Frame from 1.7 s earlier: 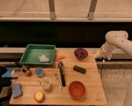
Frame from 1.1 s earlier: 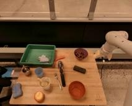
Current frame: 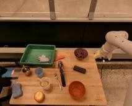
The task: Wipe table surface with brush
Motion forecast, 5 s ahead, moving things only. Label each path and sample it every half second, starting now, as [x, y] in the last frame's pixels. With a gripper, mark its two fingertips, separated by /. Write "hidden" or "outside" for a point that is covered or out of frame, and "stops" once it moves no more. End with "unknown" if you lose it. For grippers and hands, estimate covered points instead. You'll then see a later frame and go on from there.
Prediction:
robot's right gripper: [95, 58]/[109, 59] [95, 58]/[109, 59] [89, 58]/[103, 57] [74, 61]/[87, 57] [64, 65]/[76, 58] [63, 65]/[75, 59] [54, 67]/[65, 60] [56, 67]/[67, 60] [58, 67]/[70, 60] [58, 68]/[69, 62] [58, 70]/[69, 65]

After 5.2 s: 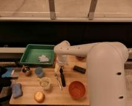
black-handled brush: [62, 74] [62, 74] [62, 74] [62, 74] [62, 73] [64, 71] [67, 70] [70, 71] [70, 69] [67, 69] [66, 69]
robot's right gripper: [57, 71]/[68, 66] [56, 73]/[67, 67] [56, 71]/[67, 66] [58, 72]/[66, 68] [61, 70]/[63, 69] [62, 68]/[64, 68] [66, 68]/[67, 67] [69, 69]/[70, 69] [70, 67]/[71, 67] [65, 66]/[67, 65] [66, 70]/[67, 69]

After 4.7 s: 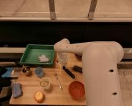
black-handled brush: [66, 69] [66, 68] [67, 68] [66, 67] [66, 71] [72, 72] [70, 68] [67, 69] [67, 69] [68, 69] [66, 69]
red bowl: [77, 90] [77, 90] [78, 91] [78, 91] [78, 91] [79, 92] stops
robot's right gripper: [64, 67]/[65, 66] [69, 70]/[71, 70] [71, 67]/[72, 66] [64, 65]/[65, 64] [62, 69]/[64, 68] [71, 71]/[73, 70] [69, 67]/[71, 66] [63, 66]/[65, 65] [68, 71]/[70, 69] [70, 68]/[72, 67] [64, 67]/[65, 66]

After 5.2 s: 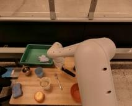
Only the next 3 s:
black-handled brush: [64, 70] [66, 74] [65, 72] [64, 69] [63, 70] [66, 73] [70, 73]
robot's right gripper: [63, 68]/[64, 67] [63, 73]/[65, 72] [68, 69]/[69, 68] [66, 67]/[68, 66] [60, 68]/[61, 67] [64, 73]/[66, 71] [69, 70]/[70, 69]

